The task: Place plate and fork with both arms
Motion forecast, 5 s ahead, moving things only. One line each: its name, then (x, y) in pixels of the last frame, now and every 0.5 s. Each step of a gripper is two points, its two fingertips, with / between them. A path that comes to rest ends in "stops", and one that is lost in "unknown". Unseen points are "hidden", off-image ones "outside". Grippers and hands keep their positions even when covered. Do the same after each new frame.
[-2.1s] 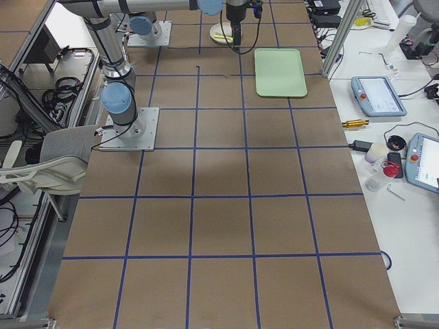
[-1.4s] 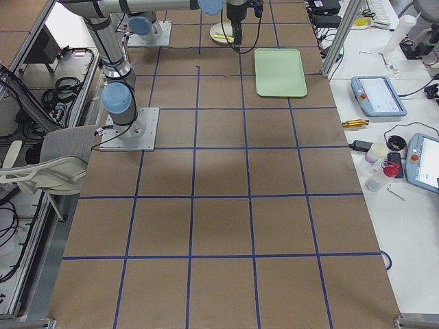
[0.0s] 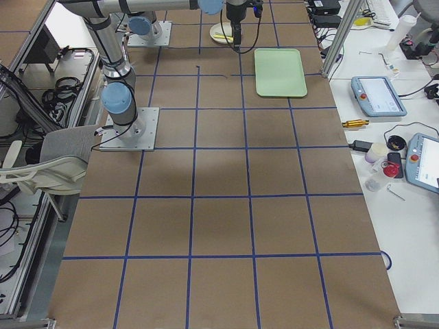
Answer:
white round plate: (225, 33) (225, 33) (225, 33) (225, 33) (226, 33) (231, 35) (247, 38) (268, 46) (282, 61) (282, 66) (282, 66)
yellow plastic fork: (223, 37) (223, 37) (223, 37) (223, 37) (224, 37) (228, 39) (244, 43) (264, 51) (279, 66) (279, 72) (279, 72)
robot's left gripper: outside outside/(226, 1) (223, 10)/(222, 17) (223, 18)/(222, 24) (223, 25)/(223, 27) (227, 26)/(227, 26) (244, 27)/(244, 28) (268, 39)/(268, 39) (276, 53)/(277, 53) (274, 48)/(276, 50) (262, 17)/(265, 25)

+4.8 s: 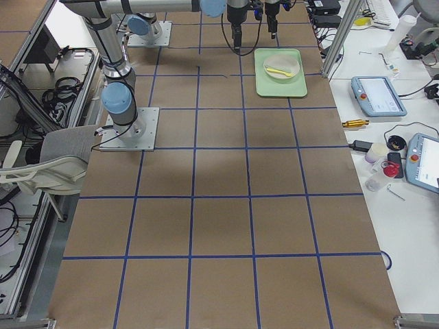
robot's left gripper: (269, 33)/(272, 39) (251, 3)/(254, 11) outside outside/(228, 2) stops
robot's right gripper: (235, 39)/(236, 52) (235, 39)/(236, 52) (236, 39)/(238, 52) (256, 36)/(258, 49) (280, 41)/(281, 53) (280, 57)/(278, 68) (276, 64)/(274, 73) (275, 66)/(274, 72) (275, 68)/(274, 72) (274, 69)/(273, 74) (273, 72)/(273, 73)

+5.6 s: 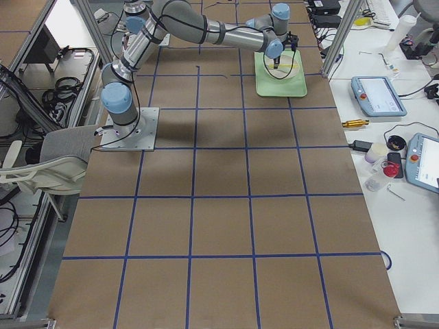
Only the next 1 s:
yellow plastic fork: (281, 66) (280, 74) (279, 83)
robot's right gripper: (275, 67)/(275, 68) (276, 80)/(276, 81) (273, 83)/(273, 90)

